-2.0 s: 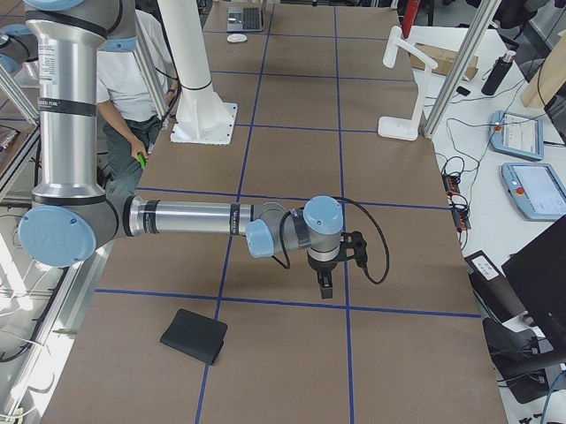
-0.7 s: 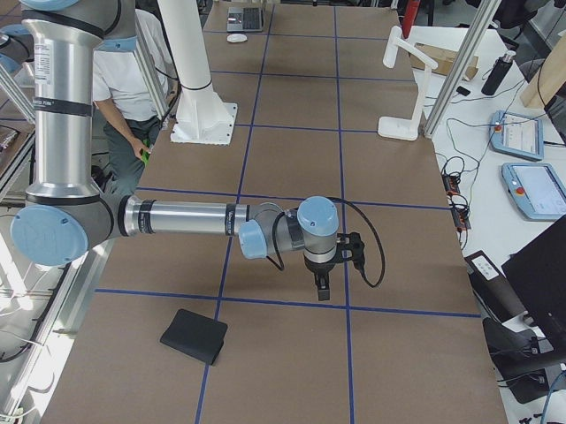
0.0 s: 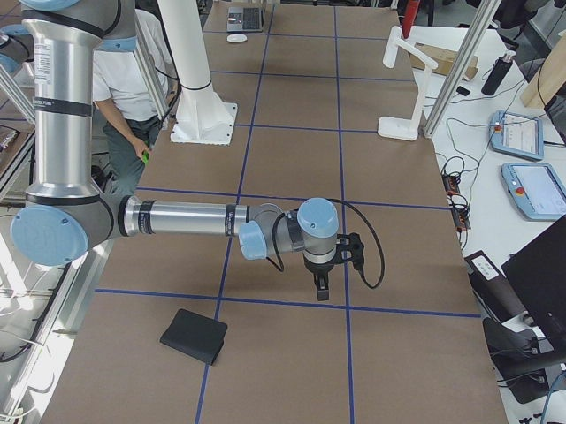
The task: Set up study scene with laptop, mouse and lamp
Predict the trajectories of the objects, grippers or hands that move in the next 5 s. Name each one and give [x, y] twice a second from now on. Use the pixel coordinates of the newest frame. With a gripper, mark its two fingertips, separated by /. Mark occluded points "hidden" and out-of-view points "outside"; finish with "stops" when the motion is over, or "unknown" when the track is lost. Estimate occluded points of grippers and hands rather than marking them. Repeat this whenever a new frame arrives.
grey laptop: [246, 18] [246, 18] [246, 18] [246, 18] [246, 18] [246, 18] [246, 18] [246, 18] [257, 16] [273, 14] [289, 13]
robot's left gripper: [317, 1]/[315, 8] [314, 2]/[312, 8] outside/[308, 7] outside outside outside outside outside outside outside outside
robot's right gripper: [319, 265]/[323, 295] [318, 266]/[322, 296] [315, 271]/[318, 301] [311, 263]/[315, 292] [309, 259]/[313, 288] [308, 257]/[313, 286] [307, 256]/[312, 284] stops

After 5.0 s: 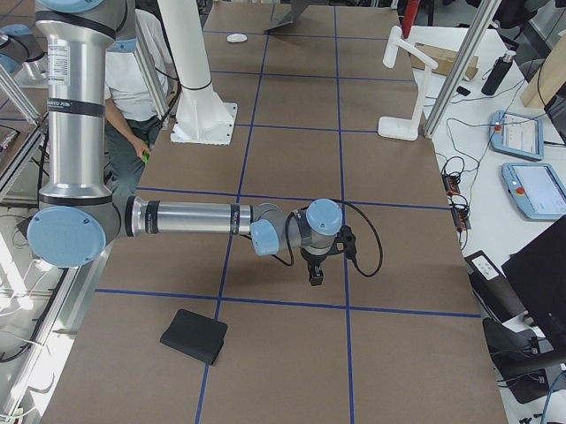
grey laptop: [288, 12] [295, 37] [302, 61] [308, 83] [312, 100] [317, 115] [329, 116] [338, 116] [341, 115] stops
robot's left gripper: outside outside [330, 19]/[331, 19] [323, 47]/[324, 47] [329, 70]/[330, 71] [344, 85]/[345, 85] [355, 87]/[356, 87] [362, 87]/[363, 87] [363, 86]/[364, 86] [364, 85]/[366, 85] [359, 82]/[373, 81]

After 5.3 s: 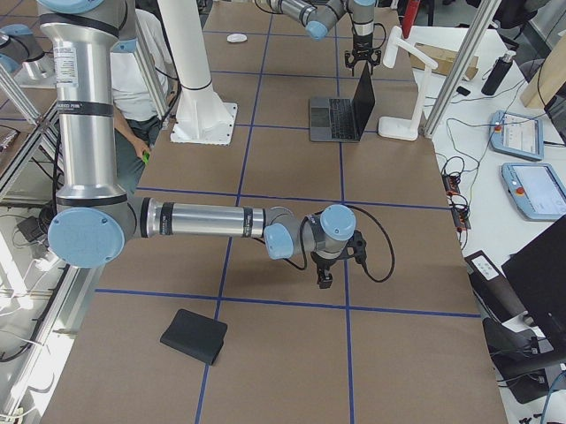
robot's left gripper: [353, 77]/[371, 76] [335, 62]/[351, 61] [312, 46]/[328, 48] [294, 27]/[304, 34] [292, 8]/[293, 16] [298, 3]/[295, 10] [297, 3]/[294, 9] [297, 1]/[295, 7] stops
robot's right gripper: [316, 255]/[321, 282] [317, 254]/[321, 281] [320, 249]/[325, 276] [313, 247]/[319, 274] [291, 264]/[302, 291] [268, 290]/[281, 317] [240, 307]/[253, 334] [232, 302]/[245, 328] [255, 296]/[270, 322] [257, 300]/[272, 327] [226, 310]/[237, 337]

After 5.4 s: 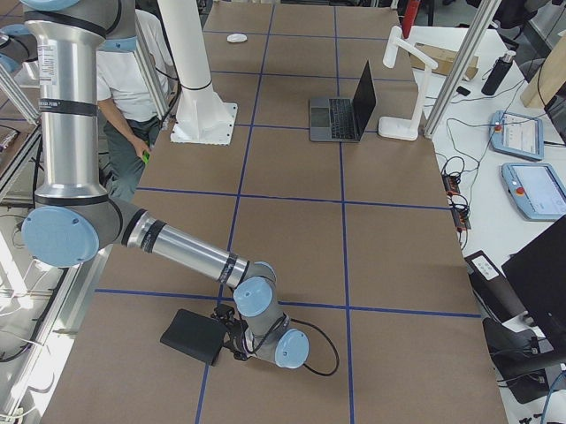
robot's left gripper: outside/[298, 4] outside/[298, 2] outside outside outside stops
robot's right gripper: [214, 315]/[225, 341] [212, 322]/[227, 347] [206, 329]/[221, 353] [202, 329]/[216, 354] [200, 328]/[214, 353] [200, 326]/[214, 350] [204, 320]/[216, 343] [207, 318]/[214, 334] [206, 319]/[213, 331] [207, 317]/[213, 328] [212, 318]/[213, 320]

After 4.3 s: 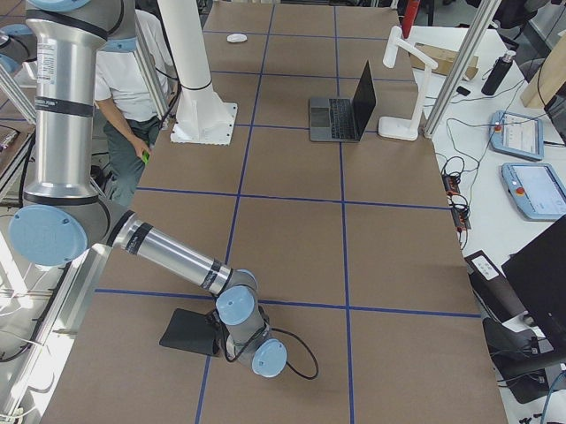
black mouse pad: [192, 332] [193, 331] [206, 320] [228, 303] [269, 272] [306, 241] [318, 209] [325, 197] [330, 184] [327, 174] [325, 166]
robot's right gripper: [206, 318]/[212, 330] [210, 316]/[213, 324] [216, 315]/[217, 315] [238, 286]/[238, 286] [276, 253]/[276, 253] [309, 217]/[309, 218] [322, 184]/[322, 184] [331, 168]/[331, 168] [338, 157]/[338, 157] [335, 148]/[335, 148] [338, 142]/[338, 142]

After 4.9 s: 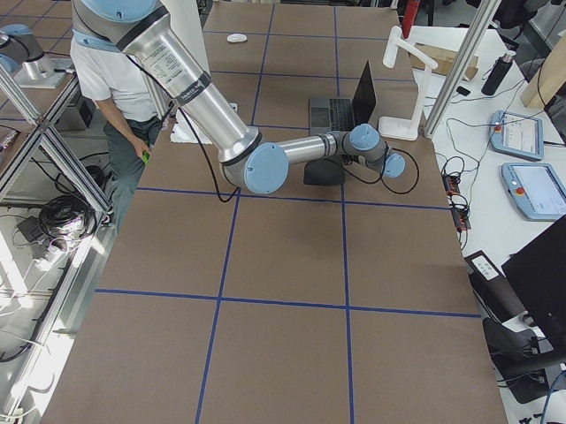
robot's left gripper: outside outside outside outside outside outside outside outside outside/[280, 3] [270, 8]/[274, 14] [265, 15]/[269, 21]
robot's right gripper: [337, 143]/[337, 144] [342, 137]/[341, 142] [354, 123]/[349, 142] [362, 112]/[355, 132] [354, 125]/[348, 146] [339, 152]/[331, 173] [329, 189]/[325, 212] [332, 231]/[337, 258] [342, 230]/[351, 257] [344, 225]/[352, 252] [344, 221]/[351, 249]

